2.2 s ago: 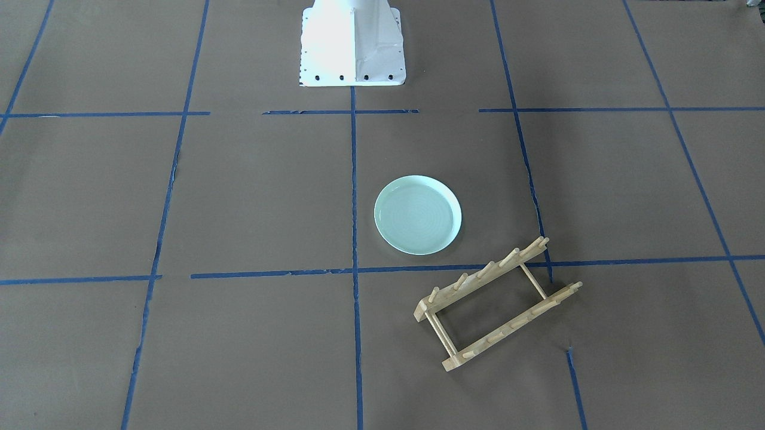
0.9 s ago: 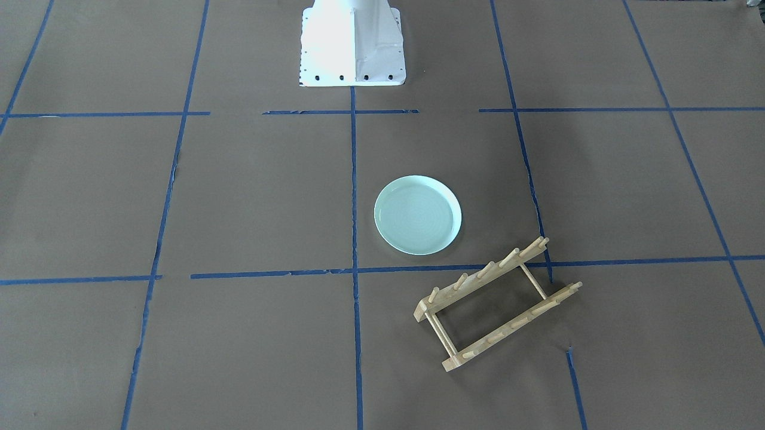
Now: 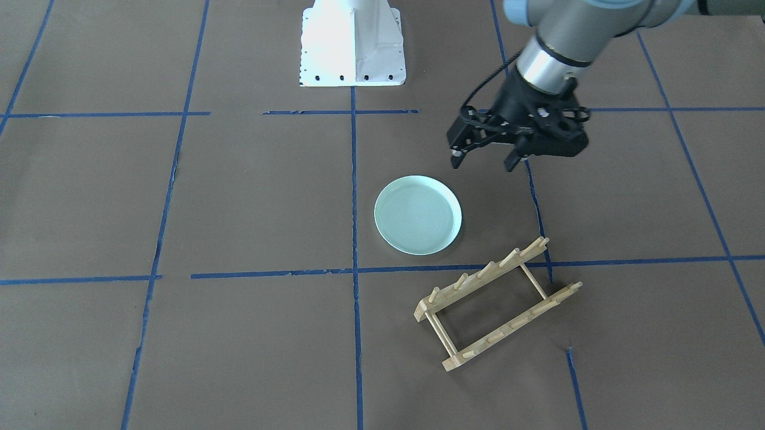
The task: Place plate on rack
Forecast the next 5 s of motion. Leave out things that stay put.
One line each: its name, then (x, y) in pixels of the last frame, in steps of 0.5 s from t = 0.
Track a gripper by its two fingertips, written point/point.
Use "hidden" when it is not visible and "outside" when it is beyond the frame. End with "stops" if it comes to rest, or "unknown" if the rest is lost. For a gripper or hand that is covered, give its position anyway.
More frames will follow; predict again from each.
pale green plate: (417, 215) (417, 215) (417, 215) (417, 215) (417, 215) (417, 215) (415, 215) (406, 213) (388, 215) (355, 220) (406, 261)
robot's left gripper: (502, 169)/(453, 166) (400, 188)/(353, 199) (392, 207)/(351, 224) (393, 215)/(363, 227) (383, 224)/(376, 227) (380, 227)/(372, 230) (383, 232)/(375, 235) (378, 235)/(377, 236) (330, 206)/(329, 206) (324, 203)/(323, 203) (445, 256)/(444, 255)

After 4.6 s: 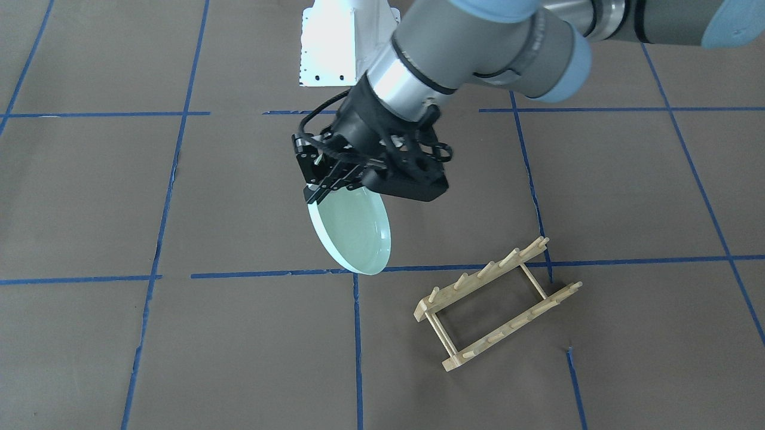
pale green plate: (348, 221) (421, 272) (494, 322) (502, 333) (492, 329) (480, 323) (469, 317) stops
robot's left gripper: (347, 210)/(345, 209) (461, 270)/(460, 269) (514, 319)/(514, 319) (509, 325)/(509, 325) (501, 320)/(500, 320) (491, 308)/(491, 308) (485, 302)/(483, 302) (510, 279)/(487, 278) (635, 267)/(595, 262) outside/(755, 228) outside

